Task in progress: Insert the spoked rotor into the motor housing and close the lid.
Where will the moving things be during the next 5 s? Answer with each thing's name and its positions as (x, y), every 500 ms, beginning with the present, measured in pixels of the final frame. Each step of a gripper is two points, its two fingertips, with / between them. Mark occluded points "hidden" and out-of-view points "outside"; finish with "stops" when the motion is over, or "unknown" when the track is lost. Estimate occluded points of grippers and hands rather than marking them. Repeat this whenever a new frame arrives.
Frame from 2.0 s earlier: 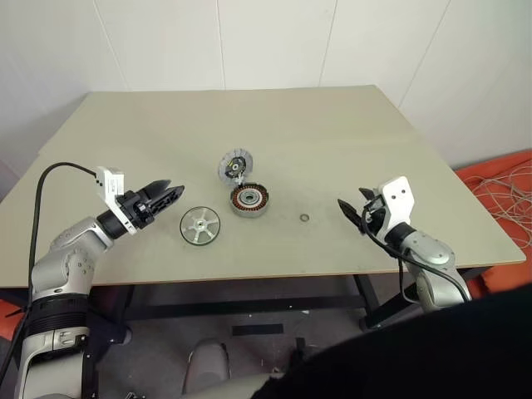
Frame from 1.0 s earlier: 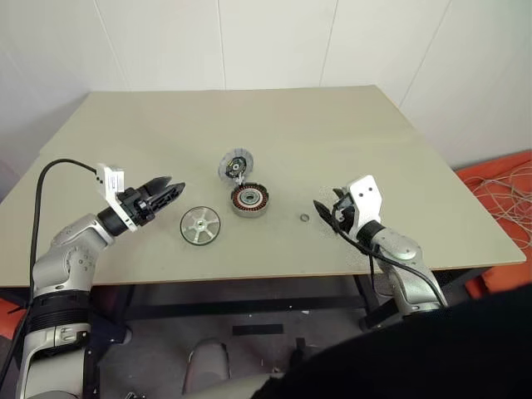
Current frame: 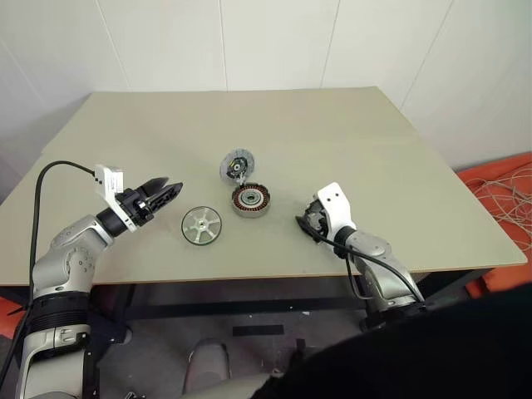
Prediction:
small metal ring: (304, 218) (302, 212) (300, 207) (288, 199) (272, 198) (256, 197) (245, 196) stops
right gripper: (295, 217)/(308, 209) (295, 212)/(305, 206) (296, 207)/(302, 203) (285, 199)/(289, 196) (269, 199)/(274, 195) (254, 198)/(259, 194) (243, 196)/(248, 193) stops

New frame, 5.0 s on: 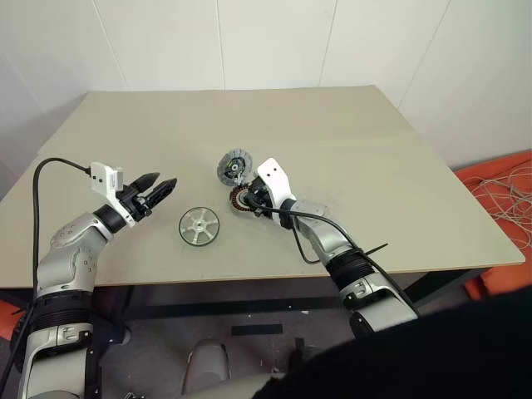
right gripper: (244, 198)/(250, 194) (239, 198)/(254, 186) (250, 194)/(258, 188) (252, 190)/(255, 188) (250, 192)/(253, 190) (248, 194)/(251, 191) (245, 194)/(249, 191) (243, 195)/(246, 193) (245, 193)/(248, 191) (246, 189)/(249, 187) (248, 185)/(251, 183)

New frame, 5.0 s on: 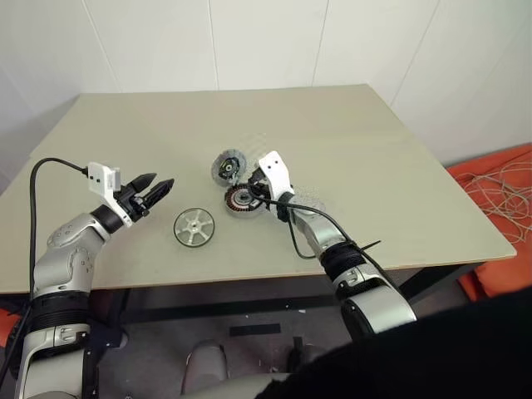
left gripper: (156, 174)/(175, 179) (156, 174)/(175, 179) (157, 174)/(175, 179) (157, 174)/(175, 179) (157, 175)/(175, 180) (157, 175)/(175, 180) (157, 175)/(175, 180) (154, 175)/(173, 180) (178, 200)/(185, 201) (146, 219)/(153, 221) (170, 228)/(175, 227)
right gripper: (248, 185)/(251, 183) (239, 195)/(242, 192) (241, 182)/(244, 180) (242, 178)/(246, 176) (248, 178)/(251, 175) (233, 199)/(236, 196) (245, 185)/(249, 183) (240, 193)/(243, 191) (259, 152)/(263, 150) (277, 133)/(279, 131) (276, 133)/(278, 131)

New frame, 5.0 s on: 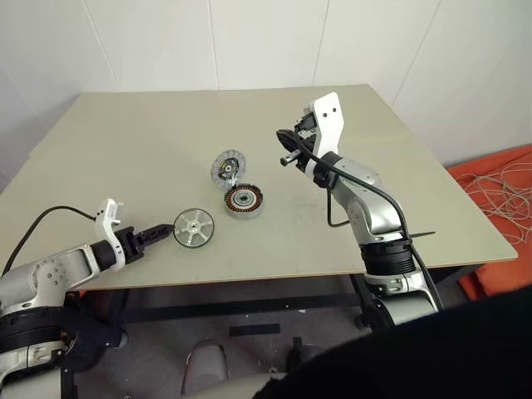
spoked rotor: (194, 228) (197, 226) (200, 225) (210, 215) (227, 198) (244, 182) (248, 189) (250, 194) stops
motor housing with copper coils: (244, 201) (245, 201) (247, 200) (247, 200) (247, 200) (247, 200) (248, 200) (250, 200) (252, 200) stops
round grey motor lid: (229, 168) (230, 168) (232, 168) (233, 168) (232, 168) (232, 168) (233, 167) (235, 167) (236, 167) stops
left gripper: (170, 228)/(175, 227) (187, 230)/(192, 228) (204, 232)/(209, 229) (218, 222)/(223, 220) (234, 206)/(239, 204) (250, 190)/(255, 189) (254, 196)/(258, 194) (256, 201)/(260, 199) (259, 201)/(263, 198) (260, 198)/(265, 196) (261, 193)/(268, 197)
right gripper: (276, 133)/(278, 131) (276, 132)/(279, 129) (277, 131)/(279, 128) (277, 131)/(280, 129) (278, 133)/(281, 130) (279, 134)/(282, 132) (281, 135)/(283, 133) (291, 170)/(293, 168) (289, 192)/(291, 190) (288, 192)/(291, 190) (288, 187)/(290, 184)

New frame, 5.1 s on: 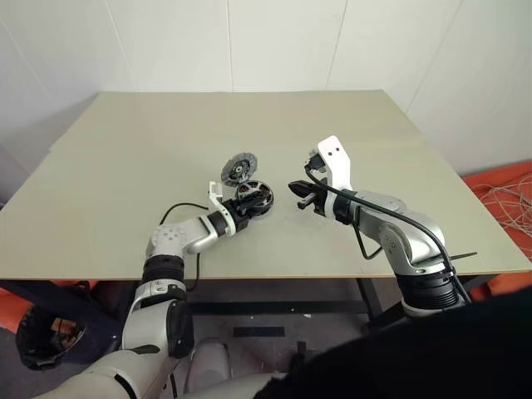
spoked rotor: (254, 196) (254, 197) (252, 197) (248, 198) (248, 198) (248, 198) (248, 198) (248, 197) (246, 195) (240, 188) (241, 189)
motor housing with copper coils: (254, 201) (254, 200) (252, 201) (249, 201) (248, 201) (248, 201) (248, 201) (248, 201) (246, 198) (240, 193) (241, 194)
round grey motor lid: (239, 170) (241, 165) (240, 166) (238, 168) (237, 168) (237, 168) (237, 168) (237, 168) (234, 166) (218, 166) (217, 167)
left gripper: (261, 192)/(269, 197) (236, 209)/(241, 214) (231, 202)/(236, 205) (224, 194)/(229, 195) (222, 195)/(227, 195) (221, 198)/(226, 198) (223, 199)/(228, 199) (226, 203)/(231, 203) (226, 209)/(231, 210) stops
right gripper: (288, 185)/(290, 183) (287, 182)/(289, 180) (271, 188)/(274, 186) (252, 196)/(254, 193) (252, 192)/(258, 186) (258, 186)/(269, 176) (270, 198)/(283, 181) (265, 224)/(267, 193) (264, 236)/(264, 198) (259, 222)/(258, 186) (261, 222)/(259, 186)

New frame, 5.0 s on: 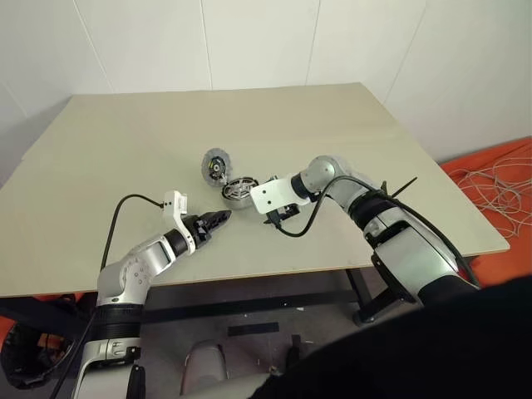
spoked rotor: (241, 189) (242, 191) (243, 192) (243, 192) (243, 192) (243, 192) (244, 192) (245, 190) (244, 195) (240, 204) (235, 200)
motor housing with copper coils: (241, 194) (242, 196) (243, 196) (243, 196) (243, 196) (243, 196) (244, 195) (245, 194) (245, 198) (241, 208) (236, 204)
round grey motor lid: (217, 167) (222, 168) (221, 168) (221, 168) (220, 169) (220, 169) (224, 167) (229, 170) (230, 169) (231, 177) (233, 171)
right gripper: (261, 222)/(259, 186) (265, 227)/(264, 193) (263, 224)/(261, 192) (259, 221)/(256, 189) (254, 218)/(252, 187) (251, 218)/(249, 189) (246, 203)/(246, 195) (245, 199)/(245, 195) (241, 203)/(241, 200) (230, 215)/(231, 211) (221, 206)/(223, 202)

